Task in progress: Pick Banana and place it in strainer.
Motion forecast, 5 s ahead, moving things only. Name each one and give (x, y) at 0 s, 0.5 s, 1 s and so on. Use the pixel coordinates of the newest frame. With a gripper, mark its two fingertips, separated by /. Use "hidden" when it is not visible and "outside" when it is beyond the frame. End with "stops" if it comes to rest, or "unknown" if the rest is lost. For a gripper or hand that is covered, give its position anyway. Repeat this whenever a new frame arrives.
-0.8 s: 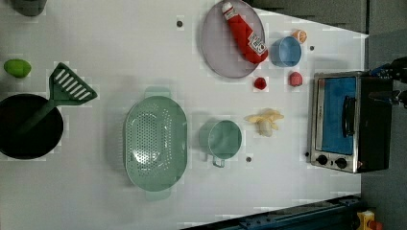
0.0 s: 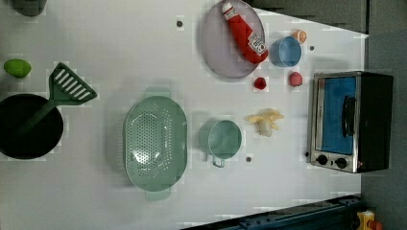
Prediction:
peeled toy banana: (265, 121) (265, 121) (265, 121) (265, 121) (264, 121) (266, 121) (294, 121) (349, 124) (376, 131) (251, 161) (171, 180)
black robot gripper: outside (300, 122)/(316, 147) (286, 118)/(302, 142) (268, 114)/(281, 137) (257, 115)/(270, 132) (256, 116)/(268, 126) (283, 116)/(295, 126) (338, 117)/(349, 127) (364, 124)/(374, 134) (237, 161)/(246, 169) (159, 175)/(169, 185)

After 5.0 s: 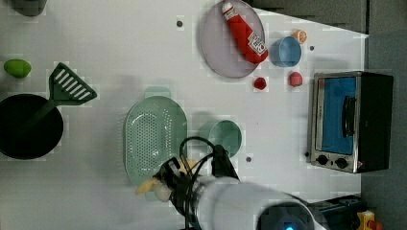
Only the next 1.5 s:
peeled toy banana: (165, 182) (142, 154) stops
black robot gripper: (153, 176)/(163, 186) (177, 140)/(189, 177) (249, 117)/(261, 154) (321, 94)/(334, 132)

